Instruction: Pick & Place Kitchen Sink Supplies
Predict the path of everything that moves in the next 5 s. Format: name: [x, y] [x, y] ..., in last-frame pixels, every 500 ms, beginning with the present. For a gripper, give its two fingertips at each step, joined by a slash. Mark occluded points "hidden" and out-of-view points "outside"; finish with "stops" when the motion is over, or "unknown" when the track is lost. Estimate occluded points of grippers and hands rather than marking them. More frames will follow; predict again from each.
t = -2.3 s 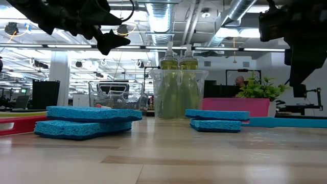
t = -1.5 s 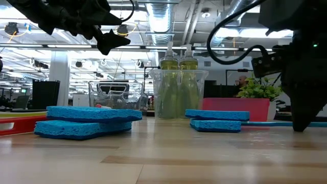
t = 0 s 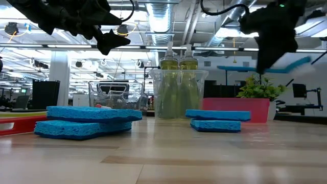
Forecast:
blue dish brush: [270, 68] [255, 69] [241, 69] [239, 68] [239, 69] hidden hidden hidden hidden hidden hidden
left gripper: [131, 41]/[123, 22] [131, 41]/[123, 22] [131, 41]/[123, 22] [131, 41]/[123, 22] [131, 41]/[123, 22] [131, 41]/[123, 22] [123, 56]/[115, 36] [99, 77]/[92, 55] [97, 84]/[97, 69] [88, 94]/[93, 84] [67, 117]/[78, 114]
right gripper: [259, 74]/[262, 73] [247, 72]/[250, 71] [234, 71]/[238, 70] [232, 70]/[236, 69] [231, 70]/[236, 68] [230, 67]/[239, 67] [233, 42]/[240, 44] [242, 49]/[248, 52] [247, 57]/[252, 61] [250, 59]/[254, 64] [249, 58]/[254, 63]

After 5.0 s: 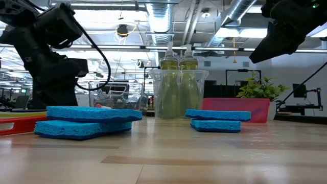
yellow dish brush: [27, 115] [36, 106] [54, 90] [76, 69] [100, 43] [109, 46] [124, 48] [130, 49] stops
left gripper: [66, 117]/[78, 113] [80, 101]/[88, 99] [103, 71]/[108, 67] [118, 36]/[122, 32] [122, 0]/[124, 0] [131, 0]/[134, 0] [145, 0]/[148, 0] [152, 0]/[155, 0] stops
right gripper: [249, 58]/[254, 63] [248, 57]/[253, 62] [246, 54]/[250, 60] [237, 46]/[241, 52] [211, 33]/[214, 39] [176, 35]/[180, 41] [150, 39]/[154, 46] [134, 27]/[140, 36] [131, 23]/[136, 31] [130, 24]/[134, 31] [129, 25]/[133, 30]

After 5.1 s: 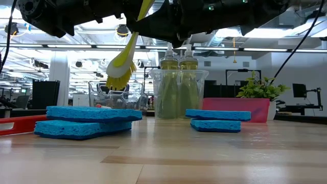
yellow dish brush: [129, 49] [131, 50] [135, 52] [144, 49] [155, 43] [160, 39] [173, 36] [193, 36] [207, 40] [214, 44] [224, 58]
left gripper: [153, 0]/[155, 0] [155, 1]/[155, 0] [160, 2]/[154, 0] [164, 2]/[154, 0] [154, 1]/[145, 0] [133, 0]/[124, 0] [123, 0]/[114, 0] stops
right gripper: [129, 26]/[132, 30] [130, 28]/[133, 33] [135, 32]/[136, 36] [143, 30]/[145, 34] [153, 22]/[155, 27] [159, 18]/[160, 22] [171, 19]/[173, 23] [189, 26]/[191, 28] [201, 36]/[203, 38] [208, 41]/[210, 44] [218, 57]/[221, 59]

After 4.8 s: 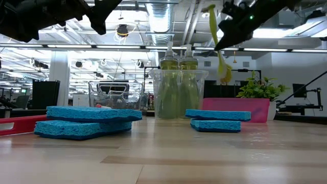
yellow dish brush: [220, 49] [230, 71] [230, 77] [229, 83] [229, 84] [227, 98] stops
right gripper: [214, 49]/[217, 51] [225, 70]/[227, 71] [225, 77]/[228, 78] [225, 85]/[228, 85] [224, 85]/[228, 85] [223, 85]/[230, 84] [219, 81]/[226, 80] [214, 80]/[220, 80] [216, 87]/[222, 86] stops

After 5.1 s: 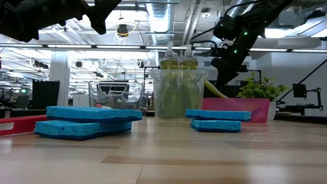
right gripper: [215, 88]/[220, 87] [214, 88]/[219, 88] [213, 89]/[218, 88] [210, 88]/[215, 88] [210, 87]/[214, 88] [207, 86]/[212, 87] [209, 88]/[213, 88] stops

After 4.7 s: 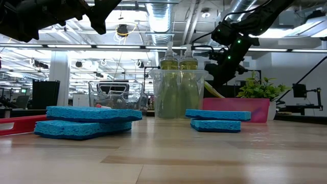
red dish brush: [47, 121] [47, 121] [47, 121] [47, 121] [47, 121] [47, 121] [47, 121] [47, 121] [46, 121] [44, 119] [42, 117]
left gripper: [124, 0]/[115, 0] [124, 0]/[115, 0] [124, 0]/[115, 0] [124, 0]/[115, 0] [120, 0]/[111, 0] [129, 20]/[121, 2] [111, 66]/[109, 48] [99, 100]/[104, 88] [102, 113]/[111, 107] [106, 116]/[113, 113] [107, 114]/[112, 112]
right gripper: [211, 88]/[215, 89] [210, 88]/[215, 89] [209, 72]/[214, 72] [208, 56]/[214, 56] [213, 50]/[217, 53] [227, 49]/[230, 52] [231, 48]/[234, 51] [229, 47]/[232, 49] [227, 48]/[231, 50] [226, 47]/[229, 50] [224, 45]/[228, 48]

